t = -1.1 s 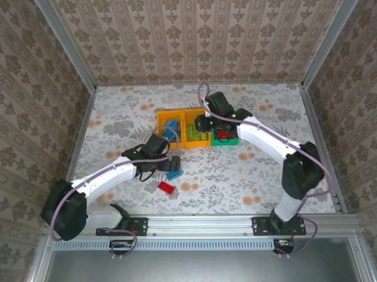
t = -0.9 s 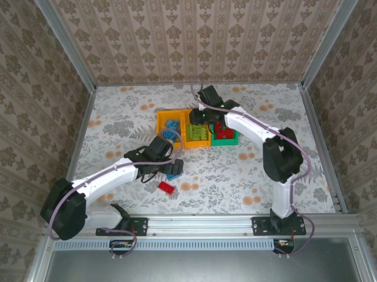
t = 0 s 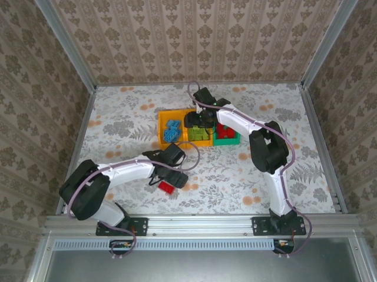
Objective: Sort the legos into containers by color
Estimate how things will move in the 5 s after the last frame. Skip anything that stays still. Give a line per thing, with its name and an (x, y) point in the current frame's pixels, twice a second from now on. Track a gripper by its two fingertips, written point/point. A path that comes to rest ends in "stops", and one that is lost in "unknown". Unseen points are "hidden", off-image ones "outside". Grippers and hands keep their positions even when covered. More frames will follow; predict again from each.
red lego brick: (166, 187) (166, 187) (166, 187) (166, 187) (166, 187) (166, 187) (166, 187) (203, 134) (224, 121) stops
robot's left gripper: (166, 171)/(181, 181) (172, 173)/(179, 178) (176, 153)/(182, 156) (170, 121)/(175, 122) (164, 120)/(182, 120) (151, 117)/(171, 115) (145, 123)/(164, 119) (141, 126)/(160, 122) (137, 131)/(157, 128) (134, 133)/(154, 130) (124, 135)/(145, 132)
robot's right gripper: (188, 124)/(201, 124) (190, 125)/(203, 126) (193, 125)/(207, 126) (202, 145)/(216, 145) (189, 172)/(202, 165) (168, 194)/(178, 179) (168, 190)/(172, 183) (201, 142)/(206, 139) (224, 123)/(230, 123) (220, 124)/(234, 124) (237, 121)/(258, 120)

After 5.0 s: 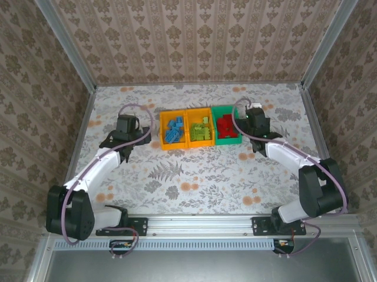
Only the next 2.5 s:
robot's left gripper: (123, 135)/(144, 132) (104, 141)/(126, 138) (99, 141)/(122, 138) (103, 139)/(125, 136) (110, 135)/(130, 134) (113, 132)/(133, 132)
robot's right gripper: (239, 121)/(260, 121) (254, 121)/(276, 123) (258, 130)/(279, 132) (254, 129)/(274, 130) stops

